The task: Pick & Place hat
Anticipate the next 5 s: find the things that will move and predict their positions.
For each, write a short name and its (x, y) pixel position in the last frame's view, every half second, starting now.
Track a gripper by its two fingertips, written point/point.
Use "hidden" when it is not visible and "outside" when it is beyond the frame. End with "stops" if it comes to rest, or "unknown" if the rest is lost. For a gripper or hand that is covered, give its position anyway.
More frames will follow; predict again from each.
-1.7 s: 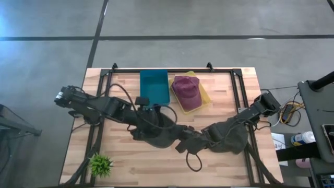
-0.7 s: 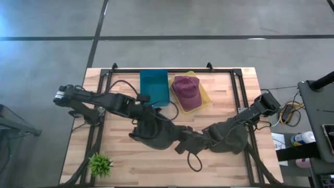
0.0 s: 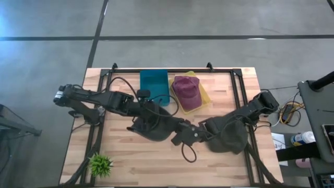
black baseball cap: (156, 123) (156, 120) (156, 116) (156, 119) (150, 124) (154, 139) (160, 134) stops
robot's left gripper: (155, 108)/(155, 116) (152, 102)/(152, 109) (142, 92)/(143, 99) (127, 88)/(129, 95) (129, 94)/(131, 101) (132, 107)/(133, 113) (139, 137)/(141, 142) (138, 134)/(141, 134) (138, 129)/(141, 129) (144, 129)/(147, 129) (147, 132)/(150, 133)
robot's right gripper: (164, 117)/(164, 117) (165, 114)/(165, 114) (166, 112)/(166, 112) (168, 115)/(168, 115) (167, 131)/(167, 131) (166, 142)/(166, 142) (169, 138)/(169, 138) stops

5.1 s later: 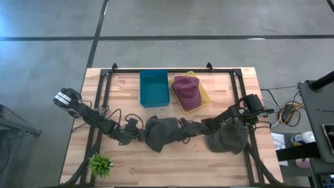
black baseball cap: (162, 133) (160, 126) (157, 118) (154, 110) (142, 95) (133, 86) (128, 89) (128, 96) (140, 108) (153, 121) (151, 124)
teal plastic bin: (154, 88) (154, 88) (154, 88) (154, 88) (154, 88) (154, 88) (155, 92) (155, 105) (153, 116) (151, 127) (151, 127)
robot's left gripper: (148, 132)/(150, 133) (153, 138)/(153, 138) (149, 131)/(149, 131) (144, 102)/(144, 102) (133, 83)/(133, 83) (126, 76)/(126, 76) (120, 75)/(120, 75) (128, 89)/(128, 89) (146, 111)/(146, 112) (146, 123)/(146, 123) (137, 126)/(137, 126)
robot's right gripper: (169, 139)/(170, 139) (170, 140)/(171, 140) (181, 138)/(184, 134) (184, 137)/(187, 132) (171, 128)/(171, 120) (161, 110)/(162, 103) (159, 113)/(158, 107) (165, 124)/(165, 124) (171, 138)/(171, 138) stops

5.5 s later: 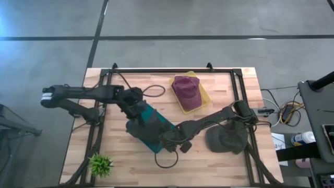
black baseball cap: (148, 128) (148, 131) (148, 131) (148, 131) (147, 131) (146, 132) stops
teal plastic bin: (151, 128) (149, 130) (148, 131) stops
robot's left gripper: (144, 125)/(144, 126) (149, 122)/(149, 122) (143, 122)/(144, 123) (140, 113)/(142, 118) (131, 116)/(132, 121) (130, 123)/(132, 127) (130, 124)/(132, 128) (128, 127)/(130, 132) (128, 127)/(129, 131) (120, 136)/(123, 140) (126, 147)/(129, 151)
robot's right gripper: (171, 138)/(171, 138) (172, 140)/(169, 136) (173, 139)/(169, 134) (174, 139)/(170, 134) (175, 136)/(171, 130) (163, 127)/(160, 121) (154, 119)/(152, 113) (151, 123)/(149, 117) (152, 125)/(149, 120) (164, 125)/(163, 119) (165, 129)/(166, 123)

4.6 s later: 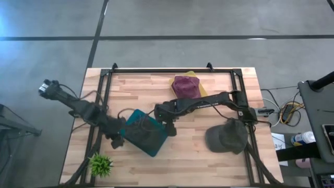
black baseball cap: (145, 135) (146, 134) (154, 123) (156, 120) (157, 120) (157, 119) (156, 114) (154, 106) stops
teal plastic bin: (145, 133) (146, 131) (154, 122) (157, 119) (158, 119) (158, 119) (157, 114) (155, 105) stops
dark grey baseball cap: (227, 136) (227, 136) (227, 136) (227, 136) (227, 137) (224, 138) (214, 142) (209, 145) (207, 147) (204, 146) (202, 142)
robot's left gripper: (121, 142)/(123, 146) (128, 144)/(131, 148) (135, 120)/(138, 124) (142, 117)/(144, 121) (155, 147)/(155, 150) (169, 157)/(170, 162) (165, 134)/(167, 139) (173, 137)/(176, 141) (181, 144)/(185, 145) (184, 146)/(188, 147) (190, 150)/(192, 152)
robot's right gripper: (164, 127)/(164, 120) (167, 130)/(168, 124) (169, 128)/(170, 122) (196, 135)/(199, 129) (223, 142)/(229, 138) (225, 146)/(230, 143) (211, 150)/(216, 146) (202, 152)/(205, 148) (202, 153)/(205, 148) (197, 156)/(201, 152) (195, 154)/(198, 149)

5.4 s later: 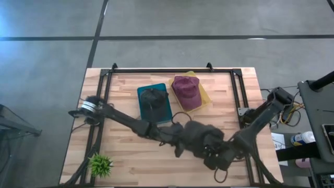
dark grey baseball cap: (201, 139) (190, 128) (178, 136) (177, 138) (175, 139) (173, 141) (170, 146) (168, 150) (167, 151) (169, 151) (170, 151)
robot's left gripper: (191, 144)/(191, 144) (176, 132)/(176, 133) (167, 136)/(167, 137) (163, 139)/(163, 139) (162, 139)/(162, 139) (160, 141)/(160, 141) (156, 147)/(156, 147) (157, 150)/(157, 150) (159, 152)/(159, 152) stops
robot's right gripper: (201, 152)/(203, 146) (217, 135)/(221, 130) (213, 125)/(218, 121) (186, 131)/(188, 128) (175, 139)/(175, 139) (177, 132)/(177, 132) (201, 131)/(201, 131) (196, 141)/(196, 141) (179, 143)/(179, 143) (169, 154)/(169, 154) (176, 150)/(176, 150)

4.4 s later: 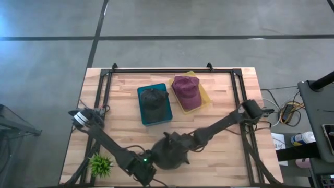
dark grey baseball cap: (169, 151) (170, 151) (171, 150) (171, 149) (171, 146) (174, 144) (179, 138) (187, 121) (194, 105) (195, 94) (194, 85)
robot's left gripper: (162, 151)/(161, 151) (161, 153)/(161, 153) (163, 152)/(163, 152) (165, 149)/(164, 149) (165, 148)/(165, 148) (167, 143)/(167, 144) (174, 142)/(174, 143) (179, 127)/(179, 127) (184, 117)/(185, 117) (174, 105)/(174, 105) (177, 89)/(177, 90)
robot's right gripper: (171, 152)/(171, 152) (172, 154)/(172, 154) (178, 145)/(178, 145) (172, 151)/(172, 151) (183, 131)/(183, 131) (201, 136)/(202, 134) (203, 148)/(206, 146) (203, 147)/(205, 145) (206, 128)/(208, 127) (209, 117)/(210, 111) (202, 106)/(202, 99)

